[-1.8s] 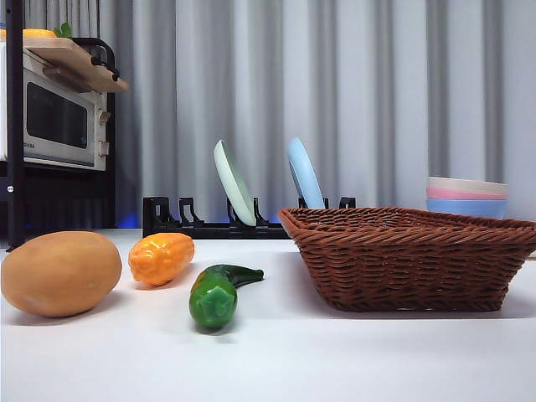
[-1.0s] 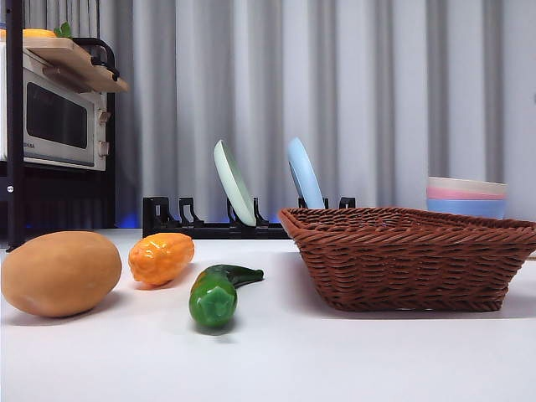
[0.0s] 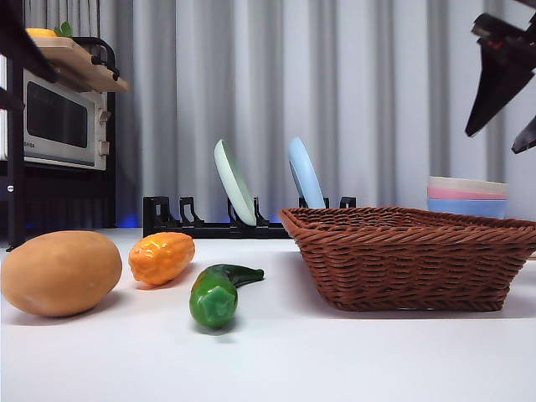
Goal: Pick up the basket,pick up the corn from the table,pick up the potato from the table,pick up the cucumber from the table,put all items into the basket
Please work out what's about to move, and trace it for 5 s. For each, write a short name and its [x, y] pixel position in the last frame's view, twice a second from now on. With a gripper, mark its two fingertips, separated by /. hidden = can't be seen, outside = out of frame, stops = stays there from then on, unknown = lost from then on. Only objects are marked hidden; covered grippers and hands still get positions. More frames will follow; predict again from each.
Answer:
brown wicker basket: [413, 258] [413, 258] [416, 252] [422, 161] [424, 132] [414, 139] [392, 141] [366, 135] [363, 128] [379, 130] [382, 130]
orange-yellow corn cob: [161, 258] [161, 258] [161, 258] [161, 258] [159, 258] [189, 111] [259, 34] [340, 102] [330, 123] [344, 129] [347, 129]
left gripper: [23, 107]/[57, 80] [29, 117]/[69, 80] [34, 123]/[77, 87] [111, 184]/[164, 165] [130, 246]/[194, 243] outside outside [301, 89]/[369, 78] outside [20, 101]/[106, 100] [23, 234]/[120, 235]
right gripper: [468, 135]/[513, 152] [441, 196]/[487, 211] [443, 220]/[462, 226] [455, 131]/[467, 137] [461, 101]/[473, 107] [448, 109]/[460, 115] [420, 114]/[432, 119] [391, 108]/[403, 112] [389, 105]/[400, 110] [406, 109]/[417, 113] [409, 109]/[420, 113]

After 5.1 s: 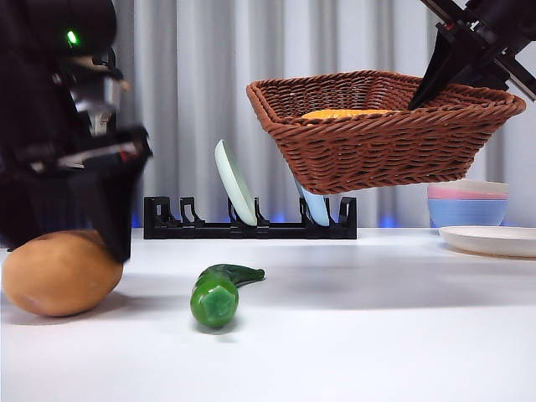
brown wicker basket: [383, 130] [373, 130] [326, 133] [315, 133] [328, 131] [369, 128] [391, 126] [391, 126] [392, 126] [377, 125] [314, 123]
orange-yellow corn cob: [348, 129] [338, 129] [291, 128] [278, 126] [291, 125] [331, 124] [353, 124] [353, 125] [353, 126] [337, 123] [275, 116]
tan potato: [61, 274] [81, 205] [233, 18] [255, 91] [270, 103] [315, 105] [339, 106] [340, 106] [340, 107] [324, 104] [259, 93]
green cucumber: [219, 292] [219, 292] [219, 292] [219, 292] [219, 292] [219, 292] [219, 292] [217, 293] [192, 293] hidden [234, 31]
left gripper: [23, 261]/[123, 262] [0, 255]/[104, 265] outside [218, 81]/[299, 76] [204, 37]/[286, 23] [156, 130]/[255, 115] [143, 225]/[246, 210] [169, 289]/[248, 278] [176, 291]/[217, 295] outside [218, 32]/[252, 33]
right gripper: [410, 109]/[420, 113] [400, 109]/[411, 113] [357, 107]/[369, 112] [346, 106]/[358, 111] [359, 106]/[371, 111] [399, 106]/[410, 111] [421, 106]/[432, 111] [421, 107]/[432, 111] [422, 107]/[433, 111] [407, 104]/[418, 109] [351, 96]/[363, 101]

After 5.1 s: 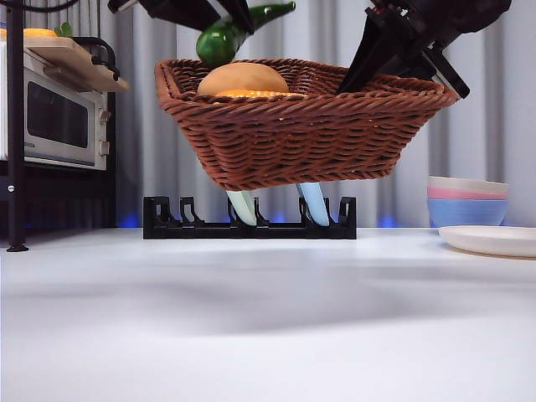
brown wicker basket: [299, 122] [302, 130] [300, 232] [305, 256] stops
tan potato: [243, 90] [247, 98] [260, 209] [268, 233] stops
left gripper: [218, 32]/[252, 33] [180, 60]/[248, 43] outside [78, 22]/[142, 23] [71, 11]/[80, 8] outside outside outside outside outside outside
right gripper: [338, 94]/[349, 99] [340, 97]/[352, 102] [356, 197]/[369, 201] [350, 152]/[414, 179] [415, 61]/[440, 69] [455, 70]/[460, 72] [459, 67]/[463, 69] stops

